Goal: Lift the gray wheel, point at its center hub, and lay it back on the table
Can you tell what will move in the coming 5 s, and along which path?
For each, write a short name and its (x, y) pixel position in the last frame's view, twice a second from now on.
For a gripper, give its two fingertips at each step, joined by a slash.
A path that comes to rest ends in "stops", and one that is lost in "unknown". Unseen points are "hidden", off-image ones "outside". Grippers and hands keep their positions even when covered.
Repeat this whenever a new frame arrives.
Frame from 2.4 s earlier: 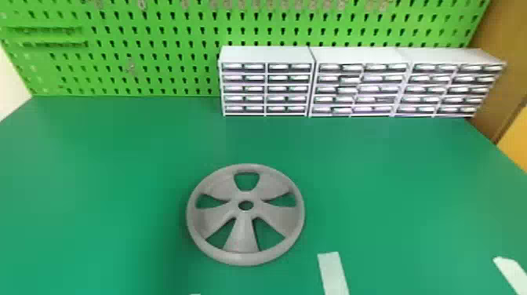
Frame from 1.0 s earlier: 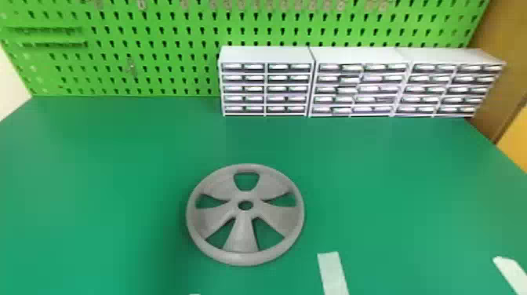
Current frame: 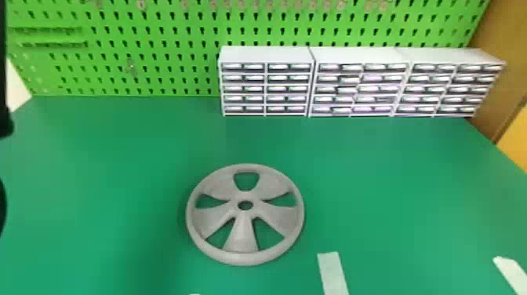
robot's left gripper: outside outside outside outside (102, 36)/(137, 38) (142, 90)/(170, 88) (159, 88)/(185, 86) (168, 90)/(194, 88) (173, 89)/(199, 88) (174, 97)/(200, 95) (168, 96)/(193, 95)
robot's right gripper: outside outside outside (443, 2)/(500, 4) (396, 65)/(443, 67) (386, 78)/(431, 80) (399, 78)/(445, 82) (396, 87)/(440, 92) (398, 92)/(442, 98) (396, 97)/(440, 103) (399, 102)/(442, 108)

